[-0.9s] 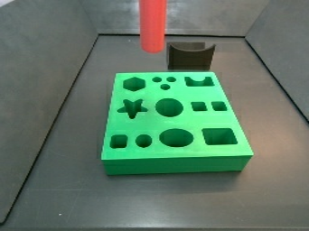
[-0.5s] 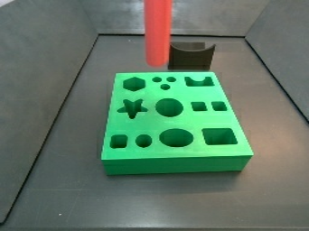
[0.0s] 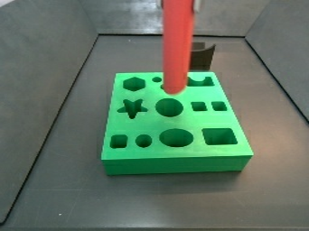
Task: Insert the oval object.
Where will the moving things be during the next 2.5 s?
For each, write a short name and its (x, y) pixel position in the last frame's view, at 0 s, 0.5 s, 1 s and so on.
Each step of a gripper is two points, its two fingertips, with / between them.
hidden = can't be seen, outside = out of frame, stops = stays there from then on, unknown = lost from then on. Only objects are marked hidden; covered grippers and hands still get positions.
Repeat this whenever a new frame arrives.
red oval peg: (177, 41) (182, 54) (178, 64) (176, 81) (183, 92) (180, 99)
robot gripper: (197, 12)/(161, 9) (199, 33)/(165, 23) (192, 54)/(172, 31) (183, 79)/(176, 52) (188, 91)/(185, 63) (184, 100)/(177, 72)

